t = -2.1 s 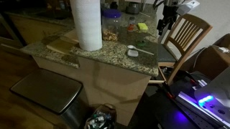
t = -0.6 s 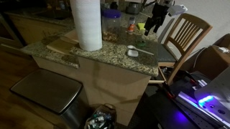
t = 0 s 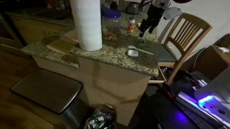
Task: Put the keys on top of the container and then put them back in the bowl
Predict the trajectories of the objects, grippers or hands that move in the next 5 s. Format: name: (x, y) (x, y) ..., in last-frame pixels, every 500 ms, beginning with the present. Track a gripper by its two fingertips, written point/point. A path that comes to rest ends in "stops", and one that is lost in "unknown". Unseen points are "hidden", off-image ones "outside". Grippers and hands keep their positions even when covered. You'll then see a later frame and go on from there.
bunch of keys: (142, 43) (142, 43) (142, 43) (142, 43) (142, 43) (142, 39) (144, 23) (152, 12) (142, 10) (128, 7) (115, 4)
gripper: (149, 32)/(141, 36) (150, 34)/(142, 39) (149, 37)/(141, 41) (148, 39)/(141, 42) (145, 40)/(143, 41) (145, 40)/(144, 41) (147, 20)/(146, 20) (155, 7)/(154, 7) (148, 5)/(147, 5) outside outside

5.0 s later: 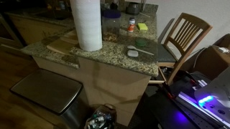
bunch of keys: (115, 4) (114, 13) stops
gripper: outside (116, 10)/(116, 10) (118, 9)/(114, 8) outside outside outside (137, 1)/outside (124, 2)/(112, 1) (117, 1)/(106, 2) (118, 3)/(107, 4) (118, 7)/(107, 8)

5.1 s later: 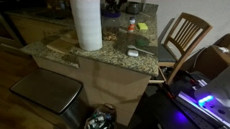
bunch of keys: (113, 13) (113, 13) hidden (145, 0) (154, 7) (155, 20) (152, 32) (145, 38) (146, 41) (145, 42) (143, 41)
gripper: (117, 8)/(108, 9) (114, 9)/(110, 10) (117, 1)/(115, 1) outside (154, 1)/(152, 1) (155, 25)/(153, 25) (149, 28)/(148, 28) (144, 34)/(143, 34) (145, 38)/(143, 38) (144, 39)/(143, 39) (144, 37)/(142, 37)

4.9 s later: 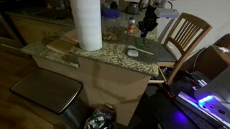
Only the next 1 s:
gripper: (144, 37)/(142, 37) (144, 38)/(141, 38) (147, 34)/(138, 34)

